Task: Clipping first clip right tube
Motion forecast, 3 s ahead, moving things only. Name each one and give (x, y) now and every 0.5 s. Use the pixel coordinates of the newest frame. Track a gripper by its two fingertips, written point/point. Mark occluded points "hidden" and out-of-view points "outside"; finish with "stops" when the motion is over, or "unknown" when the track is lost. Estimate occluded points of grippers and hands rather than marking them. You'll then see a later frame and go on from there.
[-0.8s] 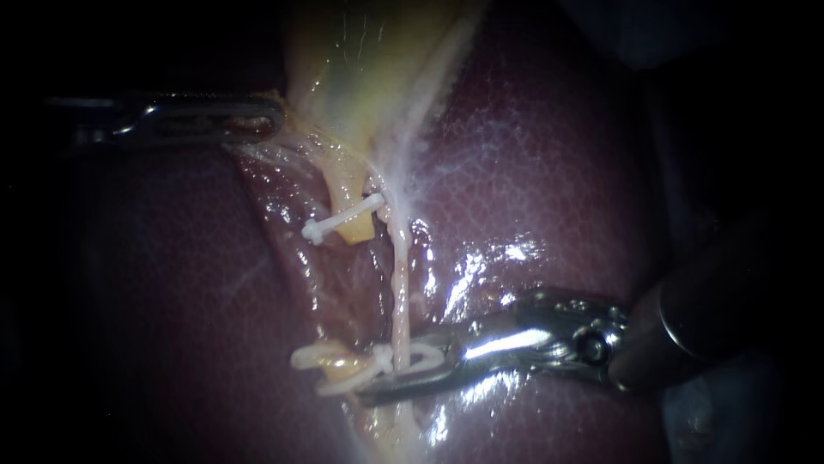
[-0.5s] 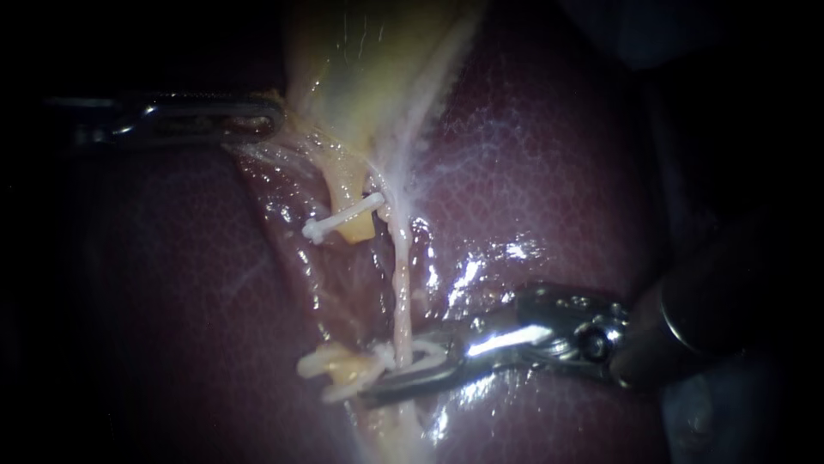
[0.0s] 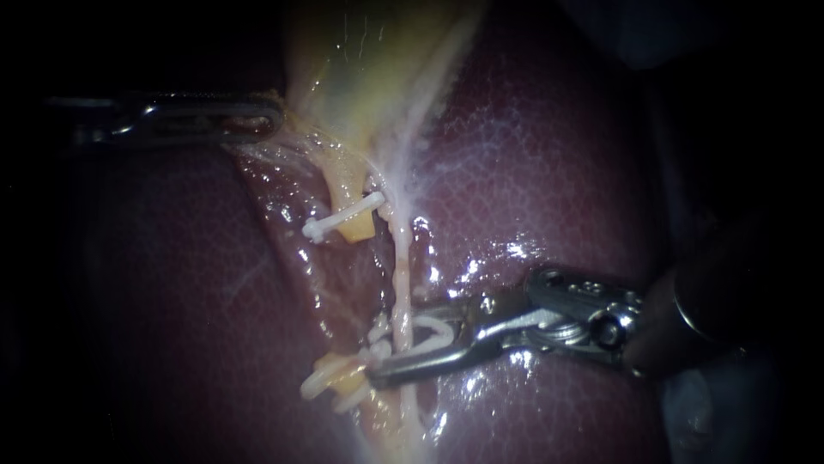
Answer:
white surgical clip: (415, 340) (418, 340) (416, 366) (411, 384) (403, 388) stops
right gripper: (368, 376)/(382, 326) (376, 380)/(384, 325) (378, 411)/(372, 343) (372, 430)/(363, 366) (358, 426)/(355, 391) (353, 418)/(352, 401) (355, 419)/(354, 402)

